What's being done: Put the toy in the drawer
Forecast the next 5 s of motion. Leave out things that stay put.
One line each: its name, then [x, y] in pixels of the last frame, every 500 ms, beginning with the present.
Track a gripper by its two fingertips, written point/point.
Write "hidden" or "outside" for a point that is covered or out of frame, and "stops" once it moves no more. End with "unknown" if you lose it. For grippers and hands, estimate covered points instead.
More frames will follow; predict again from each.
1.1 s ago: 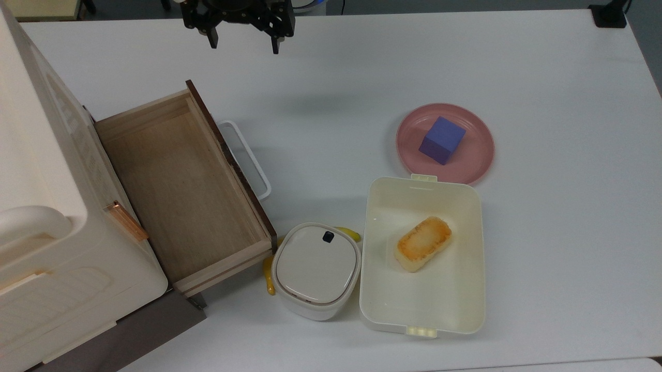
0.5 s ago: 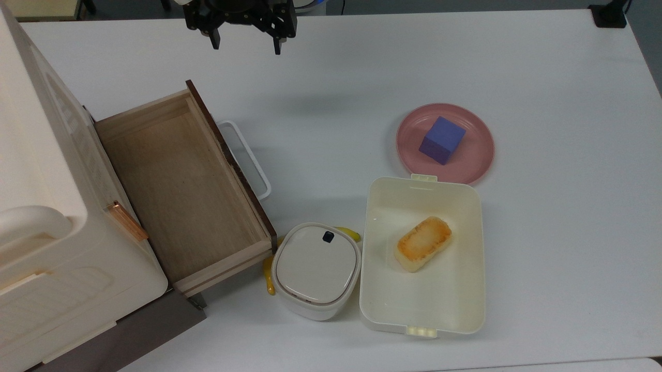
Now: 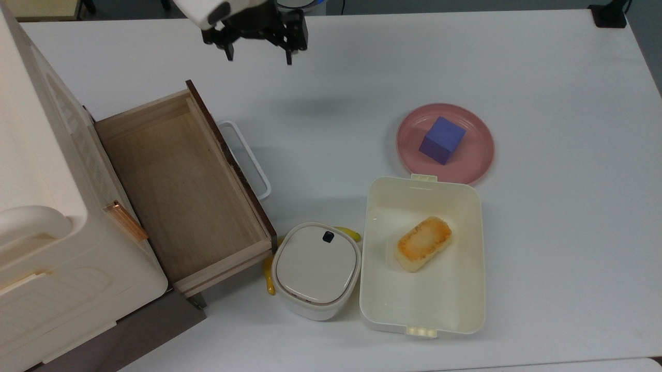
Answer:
panda toy: hidden hidden hidden hidden [241, 195] [241, 195] [267, 197] [299, 190] [301, 173] [255, 159] [181, 164]
wooden drawer with white handle: [183, 189] [183, 189] [183, 189] [181, 189] [174, 190] [169, 192] stops
gripper: [234, 58]/[287, 61] [233, 99]/[280, 109] [242, 129]/[288, 138] [243, 163]/[286, 174] [220, 171]/[263, 183] [219, 188]/[252, 198] [249, 199]/[271, 203] [301, 190]/[325, 194] [288, 173]/[316, 182] [220, 146]/[249, 152] [164, 154]/[197, 164]

